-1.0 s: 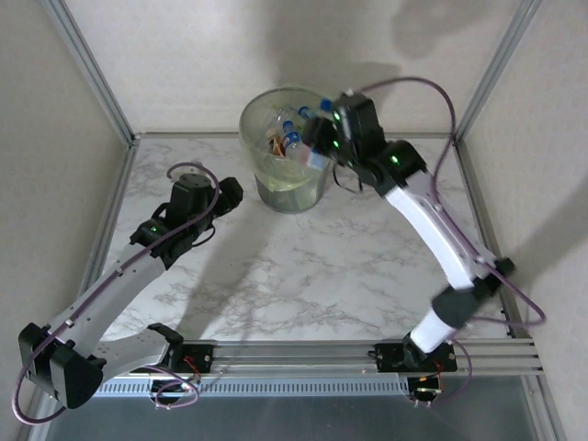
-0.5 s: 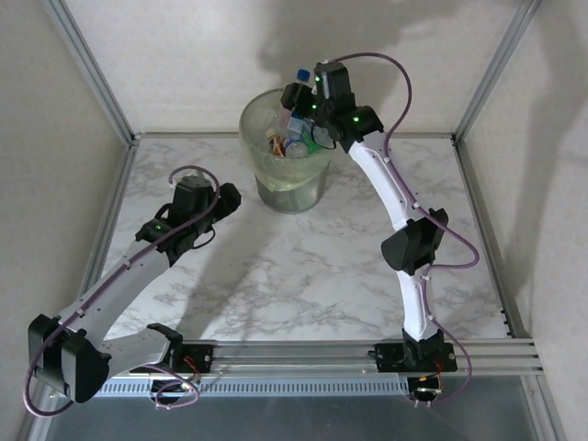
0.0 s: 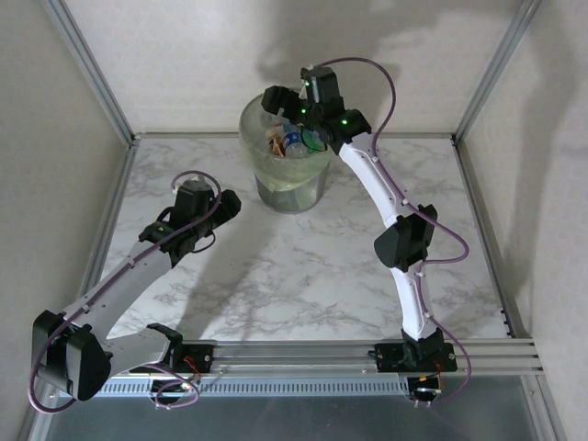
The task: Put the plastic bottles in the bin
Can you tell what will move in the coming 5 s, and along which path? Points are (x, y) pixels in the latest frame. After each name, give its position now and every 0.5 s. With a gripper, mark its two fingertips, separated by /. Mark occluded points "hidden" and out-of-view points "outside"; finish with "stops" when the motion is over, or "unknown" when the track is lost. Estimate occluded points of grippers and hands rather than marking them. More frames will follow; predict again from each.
clear plastic bottle with blue cap: (281, 117) (279, 122) (274, 123) (269, 123) (264, 123) hidden hidden hidden (263, 123) stops
robot's left gripper: (212, 211)/(232, 199) (210, 209)/(229, 197) (208, 208)/(227, 195) (207, 208)/(226, 195) (208, 208)/(227, 195) (207, 207)/(226, 194) (207, 208)/(225, 195) (202, 207)/(225, 191) (158, 218)/(185, 196) (157, 217)/(188, 202) (158, 220)/(189, 208)
robot's right gripper: (267, 100)/(293, 111) (281, 90)/(299, 96) (292, 86)/(306, 90) (278, 105)/(287, 108) (277, 133)/(288, 135) (257, 106)/(267, 107) (255, 138)/(262, 139) (261, 119)/(281, 120) (355, 201)/(390, 206) (428, 235)/(456, 255) (403, 213)/(433, 221)

